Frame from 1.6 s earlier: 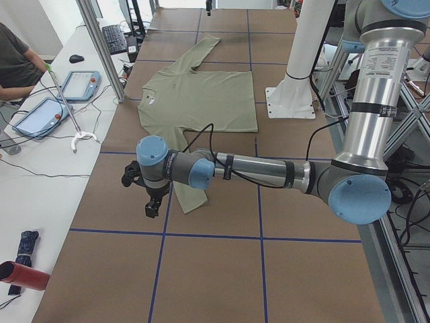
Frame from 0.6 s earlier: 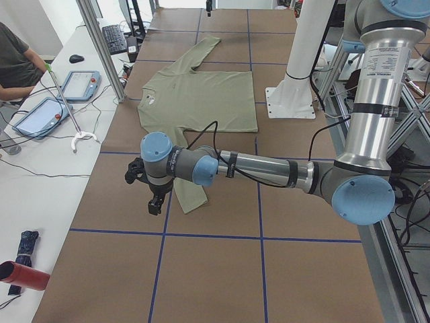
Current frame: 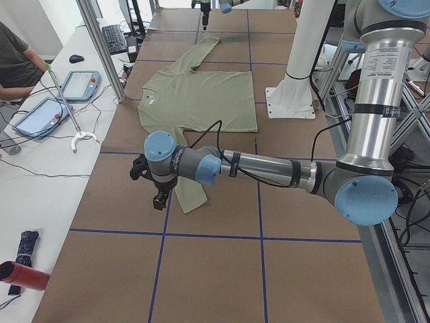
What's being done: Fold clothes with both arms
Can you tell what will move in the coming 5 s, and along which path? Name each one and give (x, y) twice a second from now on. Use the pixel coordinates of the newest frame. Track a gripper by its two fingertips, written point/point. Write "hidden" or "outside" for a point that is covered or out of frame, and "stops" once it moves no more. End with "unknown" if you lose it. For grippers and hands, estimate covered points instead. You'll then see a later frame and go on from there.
robot's left gripper: (163, 206)/(174, 185) (164, 205)/(174, 185) (163, 203)/(174, 183) (163, 203)/(174, 182) (164, 204)/(175, 183) (165, 202)/(175, 182) (165, 200)/(176, 180) (164, 198)/(175, 178) (164, 197)/(175, 177) (165, 195)/(176, 176) (164, 193)/(175, 173)
robot's right gripper: (206, 31)/(208, 26) (207, 37)/(210, 32) (209, 38)/(211, 33) (210, 38)/(212, 35) (210, 37)/(210, 37) (207, 34)/(207, 34) (201, 44)/(201, 44) (190, 65)/(190, 65) (183, 91)/(183, 91) (184, 104)/(184, 104) (182, 107)/(182, 107)

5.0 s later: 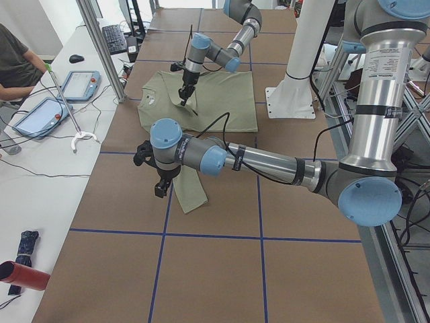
robot's left gripper: (164, 192)/(175, 173) (164, 192)/(175, 172) (166, 194)/(176, 174) (170, 212)/(176, 192) (180, 219)/(184, 200) (184, 217)/(188, 199) (185, 215)/(188, 200) (187, 215)/(190, 202) (188, 214)/(190, 205) (188, 203)/(188, 203) (191, 158)/(191, 158)
robot's right gripper: (181, 107)/(181, 107) (177, 108)/(178, 108) (173, 106)/(181, 103) (174, 81)/(183, 80) (177, 59)/(185, 58) (178, 55)/(185, 54) (178, 55)/(186, 54) (179, 55)/(186, 54) (180, 54)/(187, 53) (181, 51)/(188, 50) (186, 45)/(192, 42)

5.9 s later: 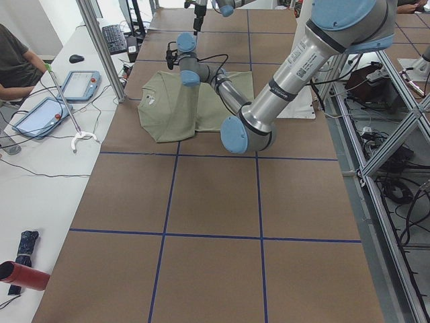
robot's left gripper: (191, 72)/(191, 72) (186, 63)/(186, 62) (185, 65)/(185, 64) (190, 67)/(189, 63) (191, 72)/(189, 60) (203, 85)/(201, 74) (213, 93)/(211, 81) stops
robot's right gripper: (196, 36)/(199, 33) (197, 37)/(201, 33) (198, 36)/(201, 33) (198, 37)/(201, 33) (197, 38)/(201, 34) (202, 49)/(207, 45) (224, 63)/(230, 60) (239, 71)/(245, 67) (244, 74)/(250, 69) (247, 74)/(252, 69) (248, 74)/(252, 70)

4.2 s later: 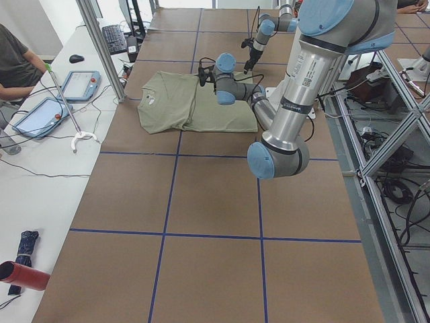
robot's left gripper: (215, 92)/(213, 79) (215, 92)/(213, 79) (215, 92)/(213, 79) (215, 92)/(213, 79) (214, 92)/(213, 79) (214, 91)/(213, 78) (219, 94)/(216, 81) (243, 118)/(238, 107) (257, 132)/(251, 123) (259, 133)/(253, 125) (258, 134)/(255, 129)
robot's right gripper: (245, 74)/(251, 69) (247, 74)/(252, 70) (248, 75)/(252, 71) (248, 75)/(252, 71) (249, 75)/(252, 72) (252, 73)/(252, 73) (253, 71)/(253, 71) stops

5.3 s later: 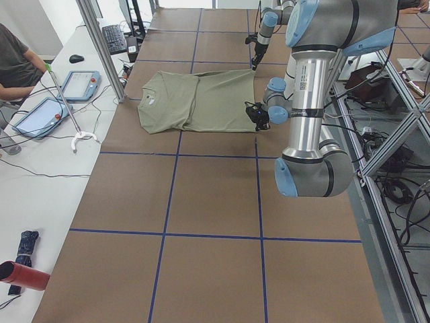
olive green long-sleeve shirt: (197, 102) (199, 100) (207, 98) (203, 99) (198, 101) (194, 101) (190, 100) stops
robot's left gripper: (257, 131)/(256, 130) (257, 125)/(257, 124) (272, 112)/(272, 112) (266, 94)/(265, 94) (238, 92)/(237, 91) (202, 103)/(201, 102) (178, 116)/(178, 115) (167, 122)/(167, 122) (163, 127)/(163, 127) stops
robot's right gripper: (254, 70)/(254, 70) (256, 70)/(257, 70) (268, 67)/(268, 67) (259, 54)/(260, 54) (237, 52)/(237, 52) (210, 54)/(210, 54) (189, 60)/(189, 60) (180, 66)/(180, 66) (177, 67)/(177, 67) (176, 68)/(176, 68) (173, 69)/(176, 67)

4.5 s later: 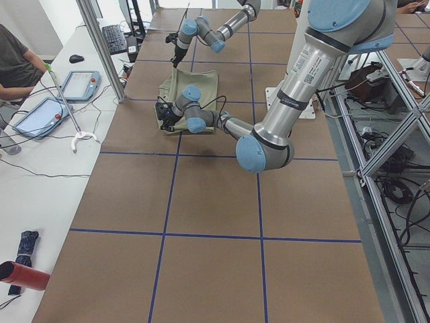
robot's left gripper: (162, 129)/(162, 129) (162, 130)/(162, 127) (163, 125)/(162, 120) (165, 122)/(165, 116) (166, 120)/(165, 114) (166, 120)/(165, 114) (166, 123)/(166, 117) stops
robot's right gripper: (176, 68)/(176, 68) (174, 69)/(176, 67) (182, 67)/(187, 64) (207, 70)/(213, 67) (214, 73)/(220, 70) (216, 74)/(221, 72) (218, 74)/(218, 73) (217, 72)/(217, 72) (215, 72)/(219, 71) stops

